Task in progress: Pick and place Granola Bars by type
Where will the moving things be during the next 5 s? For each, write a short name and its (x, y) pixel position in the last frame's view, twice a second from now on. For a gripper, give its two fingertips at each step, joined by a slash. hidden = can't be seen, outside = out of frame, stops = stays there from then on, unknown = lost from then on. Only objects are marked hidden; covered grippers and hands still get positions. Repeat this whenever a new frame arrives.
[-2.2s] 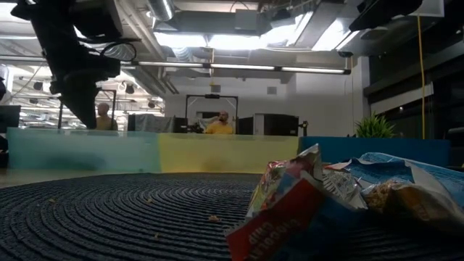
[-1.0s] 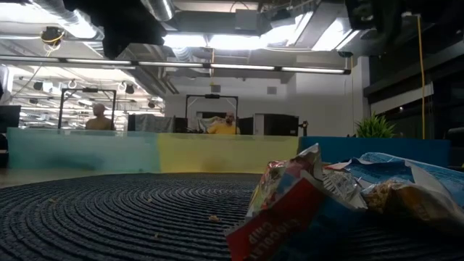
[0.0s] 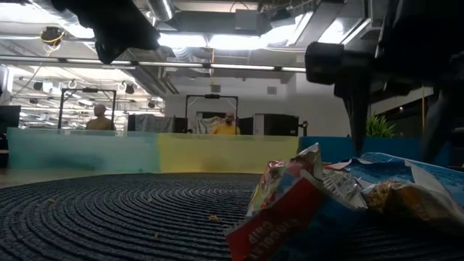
robot's left gripper: (158, 46)/(158, 39) (158, 44)/(158, 36) (159, 43)/(159, 35) (159, 43)/(159, 36) (171, 18)/(171, 8) outside outside outside outside outside outside
robot's right gripper: (418, 166)/(356, 151) (383, 178)/(349, 167) (350, 130)/(346, 129) outside outside outside outside outside outside outside outside

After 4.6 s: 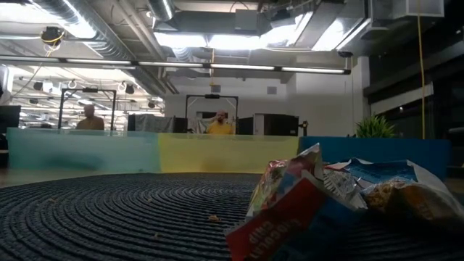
blue and brown wrapped granola bar: hidden hidden hidden (178, 29) (134, 63) (101, 93) (108, 115) hidden hidden hidden hidden
robot's left gripper: outside outside outside (205, 15)/(205, 14) (159, 53)/(160, 52) (120, 100)/(120, 100) (134, 122)/(134, 122) (129, 124)/(132, 123) (143, 119)/(150, 116) (198, 61)/(202, 51) (185, 4)/outside

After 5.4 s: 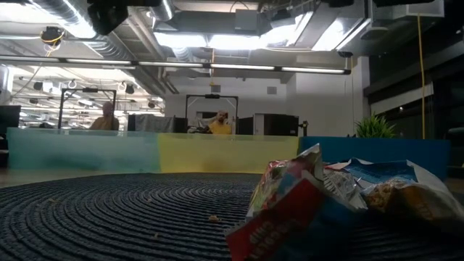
blue and orange wrapped granola bar: (397, 192) (397, 192) (397, 192) (397, 192) (353, 154) hidden hidden hidden hidden (222, 84) (213, 114)
blue and red chocolate chip granola bar: (294, 208) (294, 208) (294, 208) (295, 208) (265, 201) (236, 198) (231, 197) stops
robot's left gripper: (161, 0)/outside (149, 3)/outside outside outside outside outside outside (159, 3)/outside (161, 4)/outside (163, 6)/outside (164, 7)/outside
robot's right gripper: outside/(332, 2) (356, 78)/(291, 64) (388, 160)/(317, 145) (372, 186)/(318, 173) (337, 170)/(333, 168) (286, 14)/(285, 15) outside outside (265, 6)/(265, 6) (239, 93)/(239, 93) (233, 124)/(233, 124)

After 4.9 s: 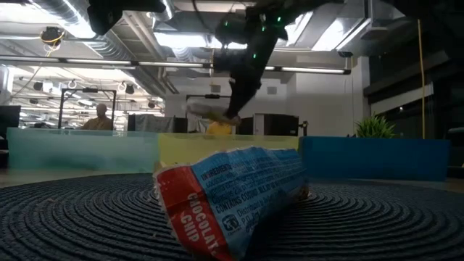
blue and red chocolate chip granola bar: (231, 197) (231, 197) (231, 197) (231, 197) (231, 197) (231, 197) (231, 197) (233, 196) (233, 181) (251, 112) hidden
robot's left gripper: (164, 7)/outside (164, 8)/outside (164, 8)/outside (157, 3)/outside (93, 0)/outside outside (253, 55)/outside (251, 175)/(288, 142) (233, 197)/(253, 186) (289, 84)/(290, 83) outside
robot's right gripper: (230, 114)/(230, 114) (242, 144)/(243, 144) (244, 143)/(247, 144) (252, 88)/(255, 90) outside/(269, 1) outside outside outside outside outside outside

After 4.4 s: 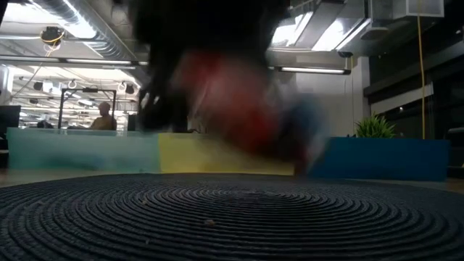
blue and red chocolate chip granola bar: (251, 112) hidden hidden hidden hidden hidden hidden (380, 36) (373, 65) (364, 104) (359, 128)
robot's left gripper: (269, 153)/(271, 152) outside outside outside outside outside outside outside outside outside outside
robot's right gripper: outside outside outside outside outside outside outside outside (348, 57)/(350, 57) (349, 96)/(351, 95) (345, 143)/(346, 141)

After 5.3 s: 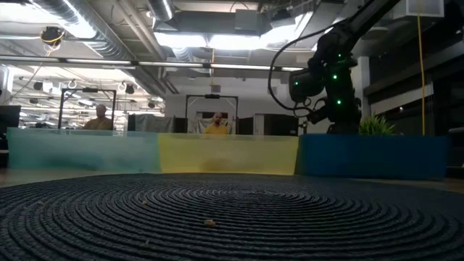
dark blue plastic bin: (373, 157) (381, 158) stops
robot's left gripper: outside outside outside outside outside outside outside outside outside (127, 59)/(126, 59) (120, 68)/(119, 67)
robot's right gripper: (351, 150)/(352, 148) (351, 149)/(352, 146) (344, 131)/(345, 129) (343, 132)/(343, 129) (335, 112)/(335, 102) (314, 43)/(322, 41) outside (369, 18)/(369, 18) (380, 31)/(380, 31) (382, 30)/(382, 30) (382, 27)/(382, 27)

